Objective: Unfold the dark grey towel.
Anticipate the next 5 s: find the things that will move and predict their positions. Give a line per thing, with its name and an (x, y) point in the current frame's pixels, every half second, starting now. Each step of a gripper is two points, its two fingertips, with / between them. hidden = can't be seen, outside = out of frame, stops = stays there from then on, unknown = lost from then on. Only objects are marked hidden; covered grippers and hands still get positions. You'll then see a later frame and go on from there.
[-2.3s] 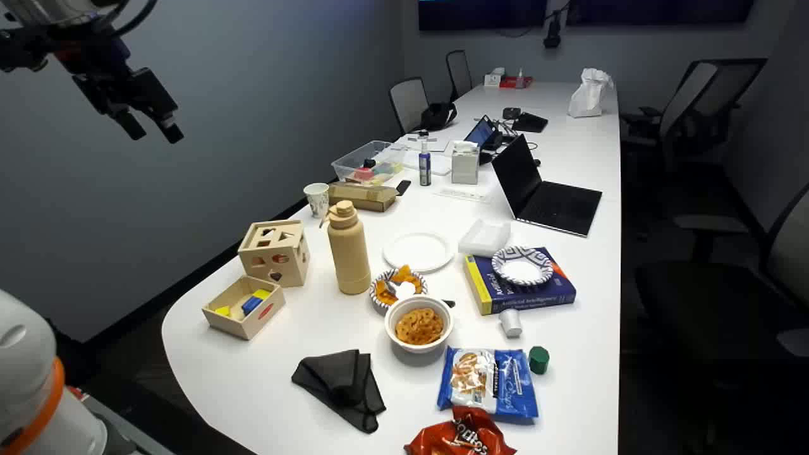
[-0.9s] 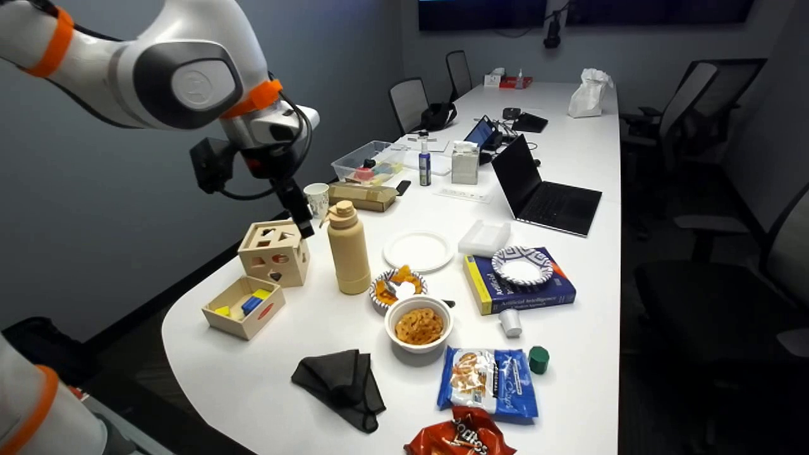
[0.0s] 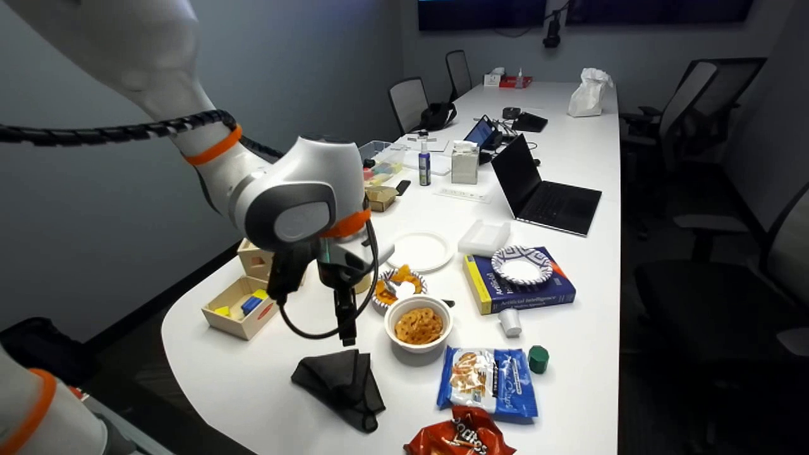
dark grey towel: (343, 385) (343, 385) (343, 385) (343, 385) (343, 385) (343, 385) (343, 385) (340, 385) (332, 380) (329, 367) (332, 368)
gripper: (350, 341)/(346, 307) (346, 372)/(346, 330) (338, 398)/(341, 350) (325, 420)/(330, 370) (331, 418)/(336, 368) (339, 401)/(343, 362) (340, 389)/(341, 379) (335, 388)/(336, 386) (318, 351)/(318, 349) (324, 317)/(324, 316) (340, 311)/(337, 300)

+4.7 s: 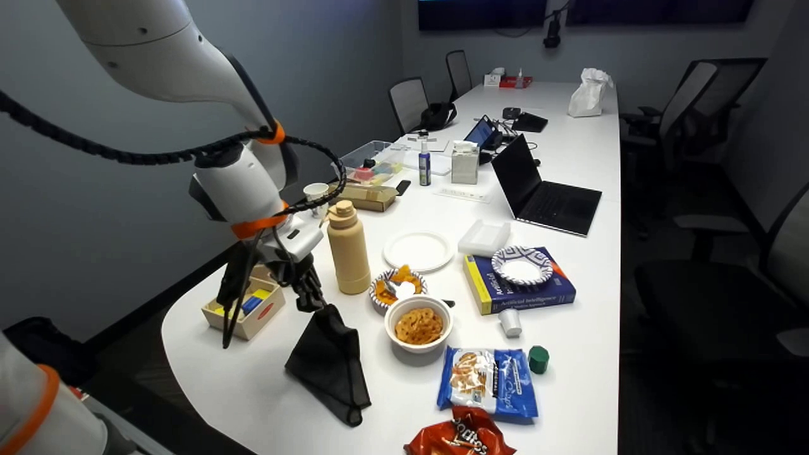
gripper: (326, 313)/(326, 311) (347, 314)/(343, 298) (340, 337)/(338, 310) (316, 348)/(320, 317) (305, 366)/(315, 333) (311, 375)/(321, 344) (328, 367)/(337, 339) (345, 356)/(351, 329) (358, 349)/(361, 320) (360, 353)/(364, 322) (369, 347)/(369, 312)

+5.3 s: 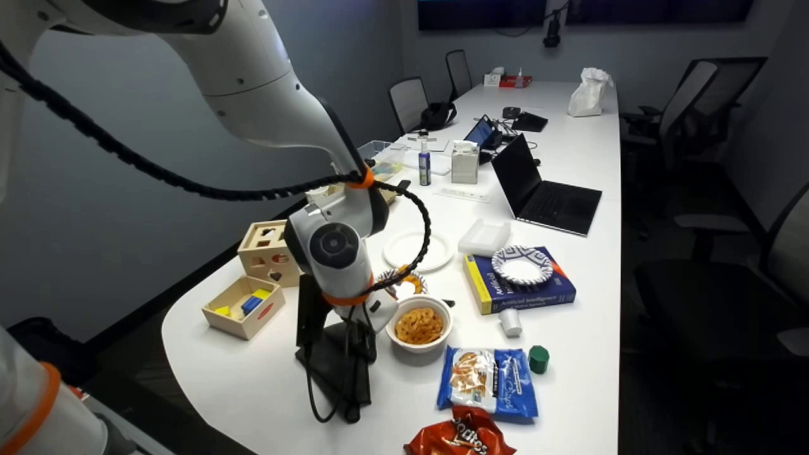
dark grey towel: (339, 364) (339, 364) (339, 364) (339, 364) (339, 364) (339, 364) (334, 363) (329, 361) (323, 347) (306, 327) (288, 307)
gripper: (364, 345)/(361, 308) (343, 363)/(340, 323) (347, 355)/(342, 316) (348, 345)/(344, 319) (355, 344)/(352, 324) (354, 336)/(354, 335) (347, 338)/(347, 337) (335, 315)/(334, 314) (323, 302)/(322, 300) (310, 287)/(310, 285) (282, 264)/(282, 262)

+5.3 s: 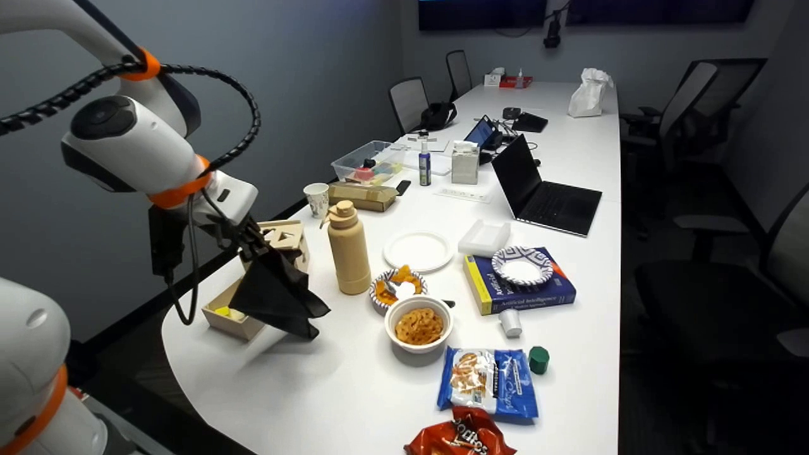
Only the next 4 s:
dark grey towel: (278, 296) (288, 286) (295, 284) (300, 291) (304, 299) (320, 308) (330, 320) (337, 365) (343, 378)
gripper: (270, 254)/(269, 252) (271, 238)/(271, 237) (291, 242)/(291, 241) (269, 240)/(269, 239) (288, 256)/(288, 254) (318, 272)/(318, 271) (330, 284)/(330, 283) (338, 331)/(338, 329) (346, 361)/(349, 349)

